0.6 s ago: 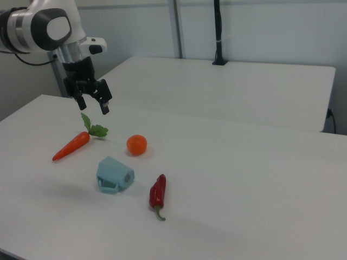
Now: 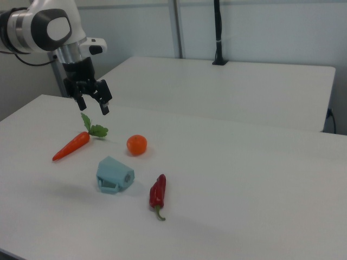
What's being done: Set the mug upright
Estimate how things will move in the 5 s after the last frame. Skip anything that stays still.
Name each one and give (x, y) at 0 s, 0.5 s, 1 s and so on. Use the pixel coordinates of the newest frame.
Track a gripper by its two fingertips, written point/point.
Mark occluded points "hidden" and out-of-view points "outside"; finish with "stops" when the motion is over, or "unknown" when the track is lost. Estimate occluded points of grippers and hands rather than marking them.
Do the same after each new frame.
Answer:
light blue mug: (115, 175) (115, 175) (115, 175) (115, 175) (116, 177) (110, 168) (102, 157) (99, 155) stops
robot gripper: (83, 109)/(106, 114) (82, 122)/(104, 122) (84, 139)/(103, 135) (95, 164)/(107, 156) (106, 169)/(113, 167) (106, 162)/(111, 160) (104, 153)/(109, 152) (103, 151)/(108, 151) (101, 143)/(111, 145) (100, 125)/(119, 128) (99, 113)/(125, 116)

